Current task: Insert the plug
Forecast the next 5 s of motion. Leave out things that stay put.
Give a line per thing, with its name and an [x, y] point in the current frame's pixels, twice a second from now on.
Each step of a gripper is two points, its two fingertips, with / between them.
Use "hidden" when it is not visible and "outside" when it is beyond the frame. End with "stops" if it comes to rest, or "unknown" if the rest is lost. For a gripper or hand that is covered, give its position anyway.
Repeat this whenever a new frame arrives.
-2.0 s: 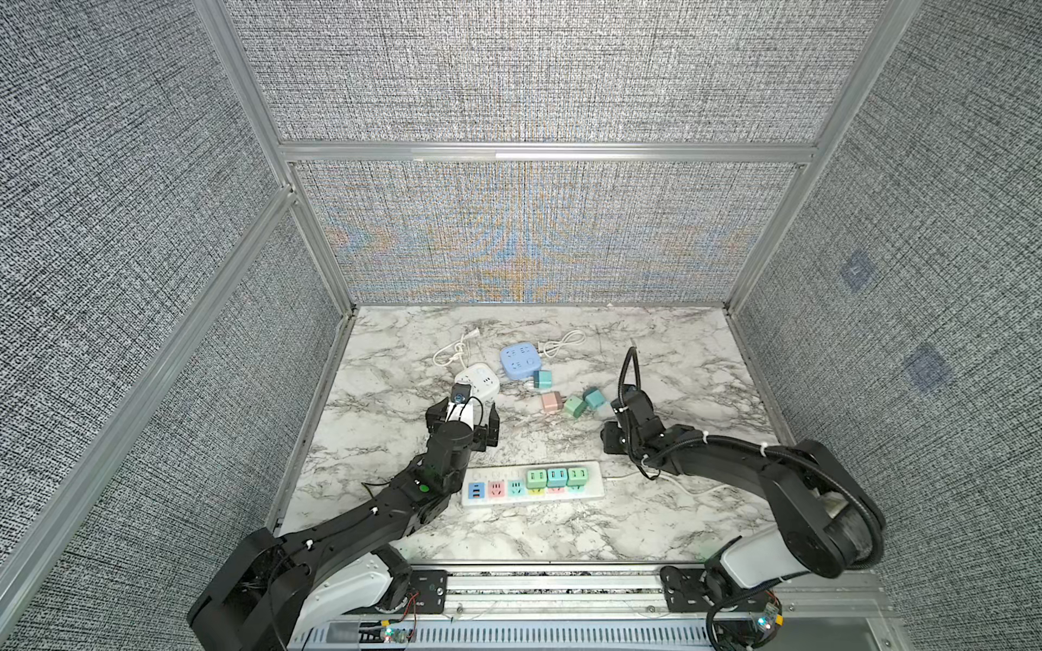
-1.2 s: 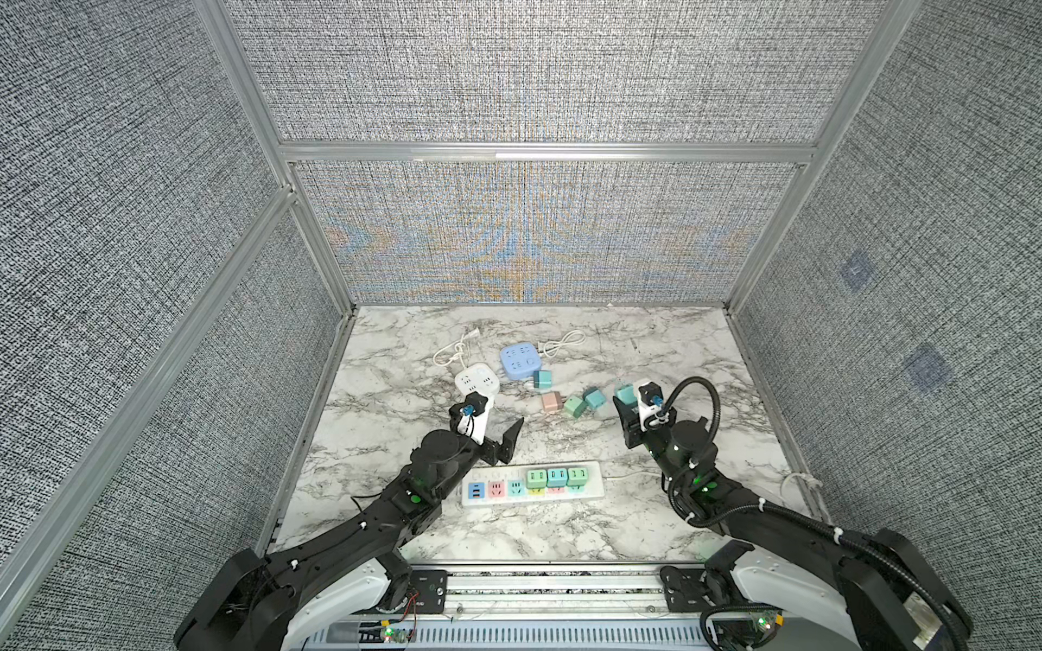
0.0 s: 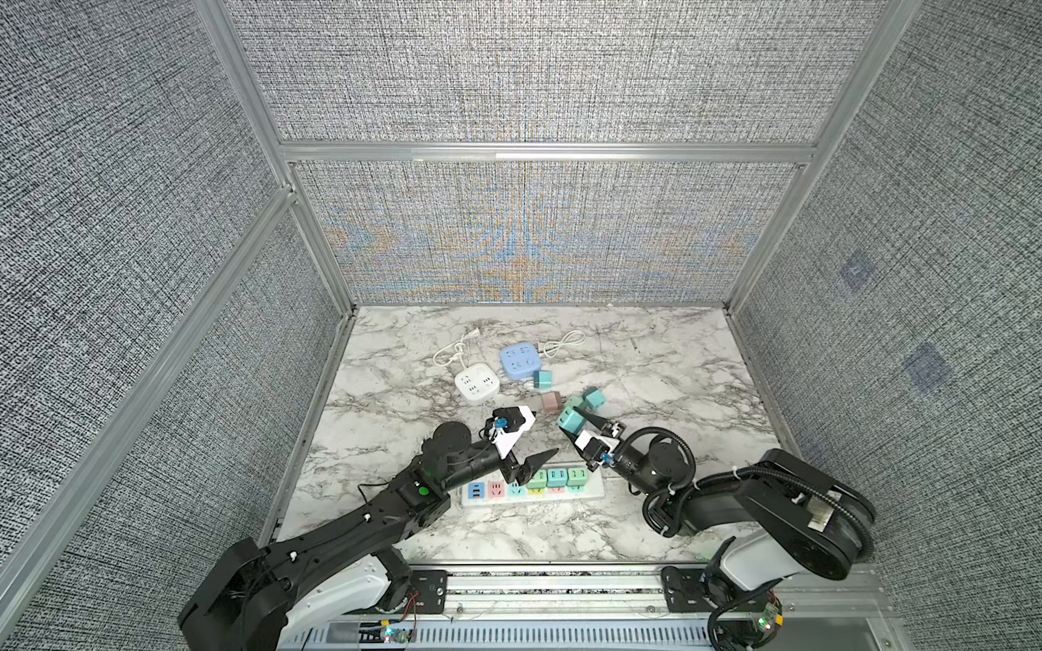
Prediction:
teal plug: [570, 420] [552, 428] [549, 430] [552, 432] [547, 416] hidden hidden hidden hidden hidden hidden
left gripper: [537, 413]/[558, 449] [543, 415]/[554, 445] [550, 420]/[556, 439] [554, 423]/[560, 438] [546, 408]/[554, 423] [534, 414]/[541, 429] [523, 441]/[528, 457] [512, 469]/[515, 485] [511, 479]/[513, 496] stops
right gripper: [562, 428]/[578, 410] [545, 438]/[558, 417] [542, 439]/[554, 419] [543, 447]/[559, 415] [559, 444]/[589, 407] [587, 426]/[625, 397] [615, 407]/[657, 387] [643, 388]/[689, 377] [654, 380]/[702, 372] stops

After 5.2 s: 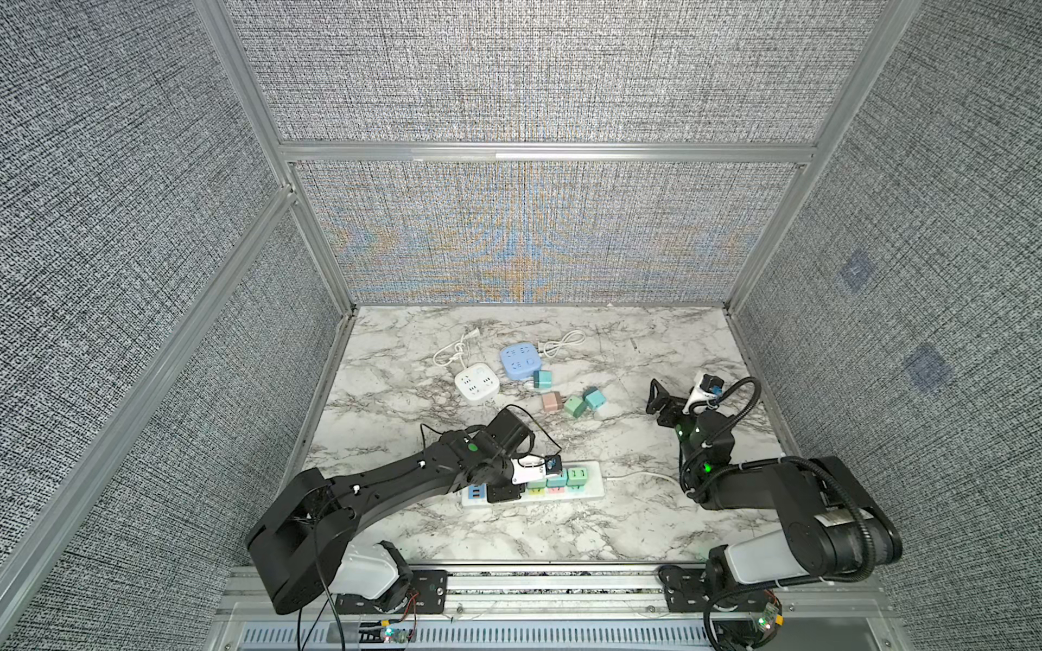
left gripper: [516, 478]/[518, 496] [516, 478]/[519, 496] [517, 478]/[520, 496] [518, 469]/[522, 492] [487, 432]/[510, 456] [450, 396]/[496, 412] [443, 397]/[492, 407] [429, 405]/[479, 410] stops
right gripper: [654, 379]/[702, 371] [654, 379]/[702, 371] [653, 379]/[702, 371] [652, 379]/[701, 371] [650, 377]/[699, 369] [648, 372]/[695, 364] [640, 366]/[684, 358] [615, 369]/[651, 362] [592, 382]/[621, 379] [589, 393]/[612, 393] [598, 407]/[616, 407]

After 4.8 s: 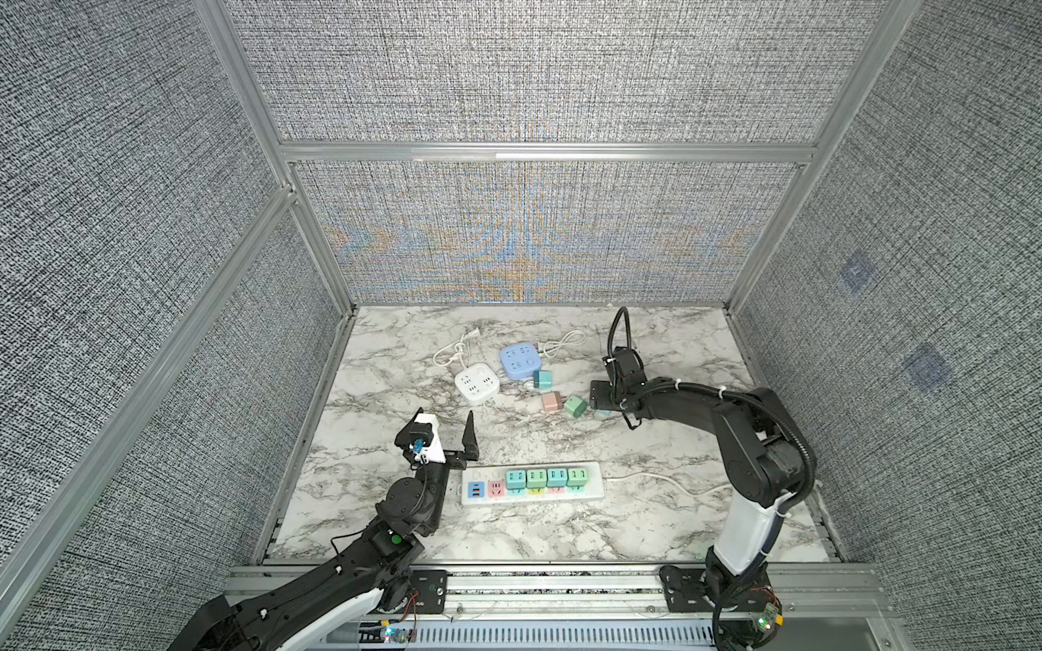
teal plug: [594, 399] hidden hidden [622, 422] hidden hidden hidden hidden [614, 413] [585, 422] [576, 428]
left gripper: [422, 409]/[472, 410] [423, 409]/[472, 409] [423, 409]/[472, 409] [423, 409]/[472, 409] [423, 409]/[472, 409] [423, 409]/[472, 409] [423, 408]/[472, 408] [428, 406]/[475, 408] [452, 406]/[496, 417] [493, 414]/[525, 444] [517, 420]/[541, 456]
right gripper: [591, 400]/[609, 400] [608, 417]/[626, 417] [615, 423]/[634, 424] [613, 418]/[632, 421] [622, 429]/[639, 430] [625, 432]/[641, 434] [624, 430]/[641, 432] [619, 423]/[638, 422] [605, 414]/[624, 408] [577, 427]/[595, 414] [566, 435]/[584, 418]

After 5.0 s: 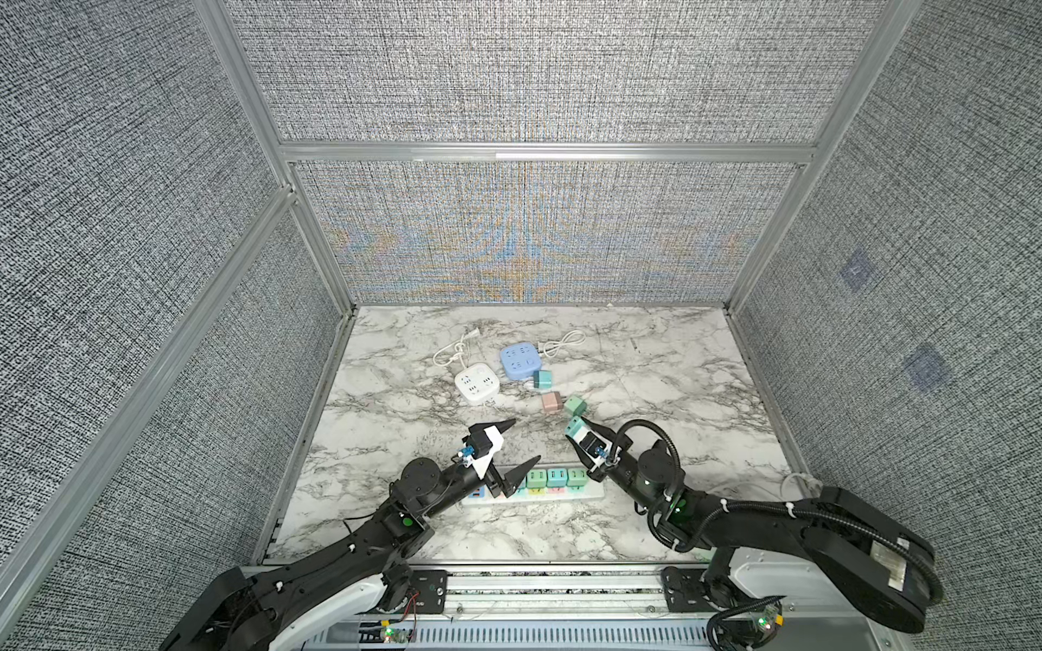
teal plug: [576, 428] [568, 429] [561, 430] [558, 430] [555, 431] [553, 437] [526, 433] hidden hidden hidden hidden
left gripper: [516, 420]/[541, 456] [530, 424]/[550, 460] [542, 426]/[559, 462] [548, 425]/[560, 452] [554, 424]/[561, 442] [557, 429]/[564, 443] [525, 425]/[534, 440] [506, 454]/[511, 469] [492, 478]/[493, 494] stops
right gripper: [567, 435]/[584, 418] [559, 437]/[574, 417] [553, 440]/[566, 417] [551, 440]/[561, 418] [548, 441]/[557, 419] [554, 452]/[580, 410] [602, 427]/[646, 400] [625, 412]/[670, 396] [643, 400]/[688, 392] stops

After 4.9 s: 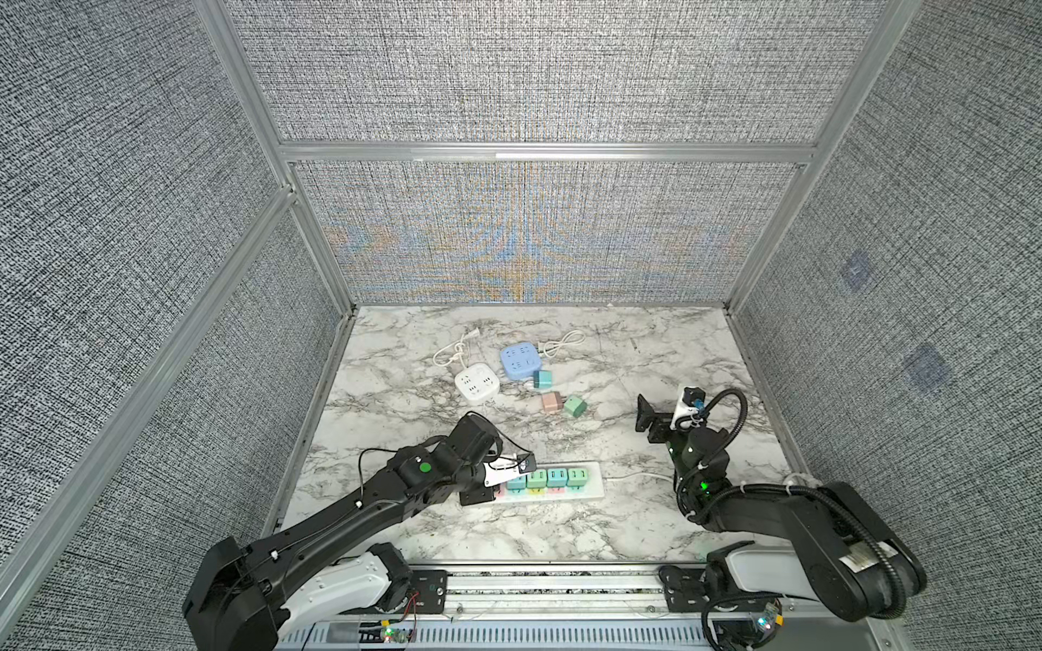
left gripper: [492, 483]/[493, 500] [492, 481]/[492, 497] [492, 478]/[491, 495] [492, 477]/[491, 493] [494, 476]/[494, 493] [497, 472]/[499, 490] [496, 456]/[501, 488] [456, 394]/[496, 416] [428, 395]/[478, 405] [431, 425]/[476, 429] [456, 453]/[484, 461]
right gripper: [638, 394]/[684, 386] [638, 394]/[683, 386] [637, 395]/[683, 387] [637, 395]/[682, 387] [637, 395]/[682, 387] [636, 395]/[682, 387] [635, 394]/[680, 386] [632, 391]/[678, 383] [629, 388]/[673, 380] [619, 392]/[661, 384] [593, 441]/[623, 434]

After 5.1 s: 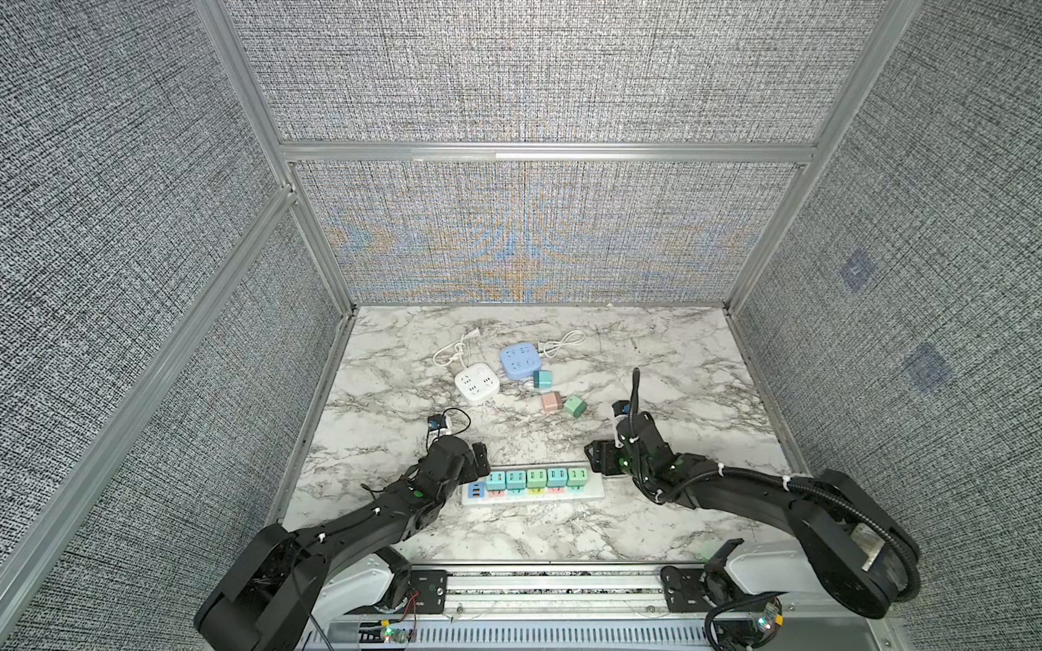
blue square socket block: [521, 361] [521, 361] [521, 361] [521, 361] [521, 361] [521, 361] [524, 363] [538, 369] [559, 376] [573, 384] [580, 395]
teal plug: [544, 379] [544, 379] [544, 379] [544, 379] [544, 379] [544, 379] [544, 381] [549, 388] [560, 398] [565, 409] [568, 418]
pink plug: [549, 402] [549, 402] [549, 402] [549, 402] [549, 402] [549, 402] [549, 402] [551, 406] [556, 418] [555, 425] [554, 431]
left gripper: [461, 459]/[485, 467] [462, 472]/[485, 480] [456, 475]/[482, 481] [442, 429]/[485, 431] [470, 378]/[507, 386] [498, 342]/[523, 348] [512, 343]/[533, 349] [527, 351]/[539, 365] [546, 364]/[558, 377] [560, 376]/[570, 389] [568, 387]/[578, 400]
right gripper: [588, 451]/[615, 444] [586, 465]/[612, 458] [592, 473]/[620, 466] [596, 431]/[627, 426] [582, 389]/[609, 384] [558, 347]/[580, 343] [552, 345]/[572, 341] [564, 351]/[583, 348] [565, 357]/[584, 356] [567, 361]/[586, 363] [571, 371]/[589, 373]

